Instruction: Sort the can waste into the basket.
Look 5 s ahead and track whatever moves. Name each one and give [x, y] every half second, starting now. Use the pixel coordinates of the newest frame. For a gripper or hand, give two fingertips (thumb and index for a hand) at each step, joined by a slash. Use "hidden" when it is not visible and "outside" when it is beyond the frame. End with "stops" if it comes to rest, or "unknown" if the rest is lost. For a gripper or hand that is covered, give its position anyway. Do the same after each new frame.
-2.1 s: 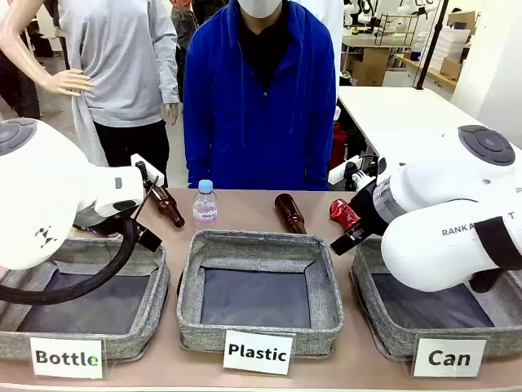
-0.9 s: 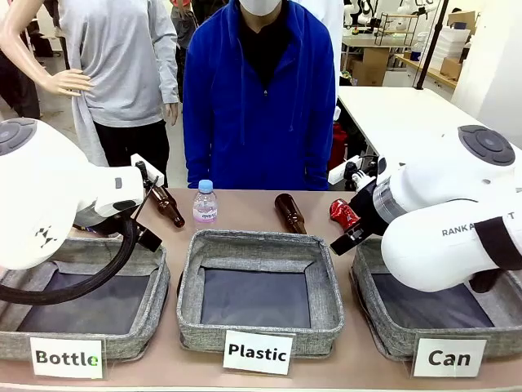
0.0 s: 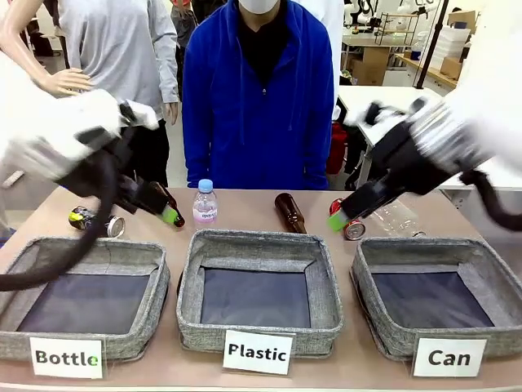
brown glass bottle: [290, 215] [290, 215] [290, 215] [290, 215] [290, 215] [290, 215] [290, 215] [286, 173] [165, 203] [119, 280] [132, 292]
hand on the left: outside outside outside outside [227, 181]/[219, 187] [274, 178]/[273, 190] [297, 199]/[291, 220] [289, 157]/[289, 173] [182, 193]/[150, 203] [142, 252]/[106, 270] [141, 232]/[124, 251]
robot's left gripper: [171, 221]/[139, 209] outside outside outside outside outside [28, 197]/outside [41, 196]/[3, 197] [57, 180]/[36, 178] outside outside
robot's right gripper: [358, 217]/[331, 227] [508, 190]/[515, 154] outside outside outside stops

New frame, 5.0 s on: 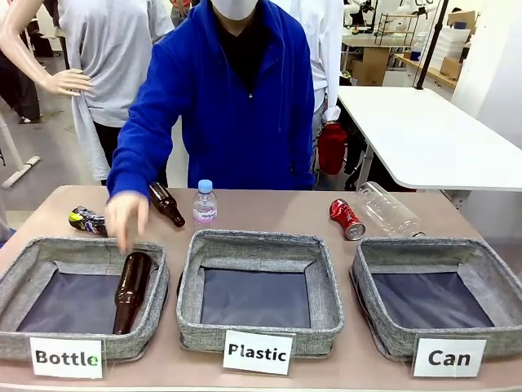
large clear plastic bottle: [390, 212] [390, 212] [390, 212] [390, 212] [390, 212] [390, 212] [390, 212] [391, 212] [358, 213] [315, 213] [277, 224]
hand on the right: outside outside outside outside outside [303, 152]/[303, 167] [365, 186]/[382, 193] [372, 200]/[405, 204] [343, 199]/[375, 205] [309, 195]/[336, 205] [279, 198]/[300, 210]
robot's left gripper: outside outside [36, 182]/[10, 184] [91, 194]/[63, 190] [87, 200]/[81, 181] [63, 223]/[90, 203] [55, 223]/[85, 204] [64, 221]/[92, 201] [80, 230]/[105, 209] [87, 237]/[106, 221] [95, 230]/[99, 225]

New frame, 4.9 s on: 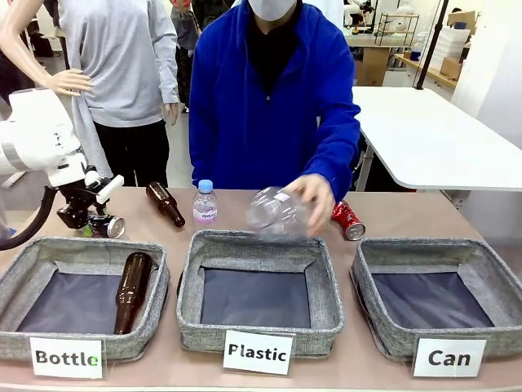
black and yellow crushed can: [96, 223] [97, 215] [78, 195] [41, 197] [30, 199] [116, 176] [329, 172] [396, 220] [449, 258] [442, 264] [421, 302]
brown glass bottle: [165, 204] [165, 204] [165, 204] [165, 204] [165, 204] [165, 204] [165, 204] [165, 204] [165, 204] [163, 200] [152, 180]
large clear plastic bottle: [281, 214] [262, 264] [254, 288] stops
hand on the right: [282, 192]/[305, 204] [268, 220]/[279, 232] [271, 190]/[274, 197] outside outside outside outside outside outside outside outside
robot's left gripper: [94, 231]/[100, 226] [92, 229]/[102, 219] [86, 213]/[95, 202] [28, 209]/[47, 197] [27, 222]/[45, 208] [84, 203]/[97, 192] [327, 195]/[326, 188] [452, 286]/[442, 273] [449, 275]/[438, 264] [451, 279]/[435, 255] [450, 273]/[432, 247]

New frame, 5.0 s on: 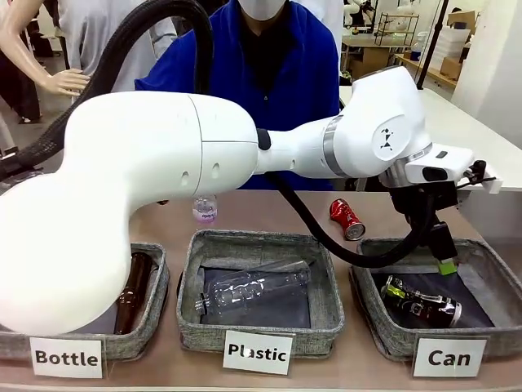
brown glass bottle: [152, 180] hidden [88, 285] [95, 287] [101, 290] stops
hand on the left: outside outside [112, 264]/[68, 283] outside outside outside outside outside [200, 189]/[193, 194] [207, 193]/[193, 195] [213, 197]/[193, 197]
robot's left gripper: [450, 273]/[432, 247] [443, 272]/[425, 247] [342, 267]/[331, 242] [337, 269]/[329, 240] [329, 251]/[318, 224] [230, 178]/[214, 172] [91, 154]/[83, 176] outside outside stops
robot's right gripper: outside outside outside outside outside outside [443, 231]/[443, 173] [457, 223]/[459, 167] [451, 226]/[453, 169] [451, 226]/[453, 169] [441, 240]/[424, 193]

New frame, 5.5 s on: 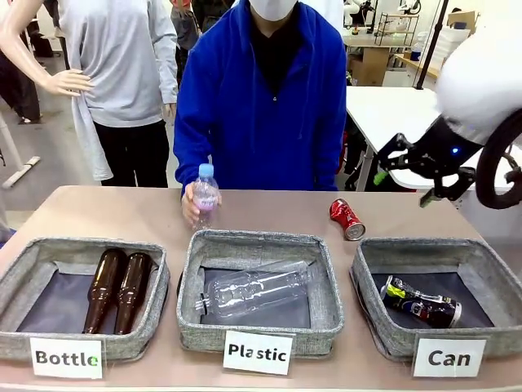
red crushed can: [347, 220] [347, 220] [347, 220] [347, 220] [347, 220] [347, 220] [347, 220] [348, 220] [358, 214] [375, 202] [392, 190]
small water bottle with blue cap: [206, 198] [216, 224] [227, 250] [235, 270] stops
hand on the left: [220, 201]/[193, 198] [230, 200]/[210, 202] [239, 199]/[228, 205] [246, 198]/[241, 208] outside outside outside outside outside outside outside
robot's right gripper: [417, 204]/[377, 181] [419, 205]/[377, 182] [420, 205]/[378, 183] [415, 203]/[372, 190] [381, 196]/[345, 198] [370, 214]/[339, 218] [367, 226]/[337, 230] [350, 230]/[346, 230] [352, 229]/[342, 230] [351, 222]/[342, 223] [393, 199]/[383, 202]

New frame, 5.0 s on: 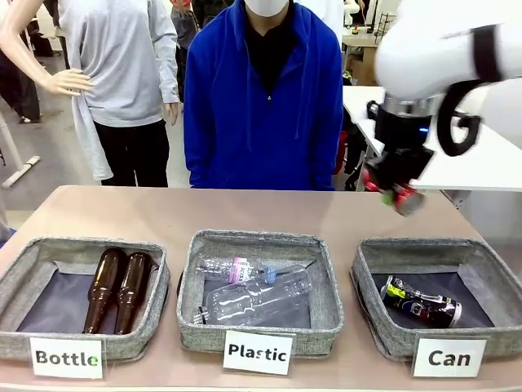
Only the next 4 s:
red crushed can: [392, 190] [461, 233] [471, 243] [450, 283] [452, 292] [454, 297] stops
robot's right gripper: [393, 199]/[383, 202] [466, 244]/[459, 249] [470, 255]/[472, 261] [462, 238]/[468, 263] [454, 245]/[453, 265] [444, 243]/[449, 217] [408, 203]/[418, 147] [404, 213]/[412, 157] [409, 215]/[417, 159]

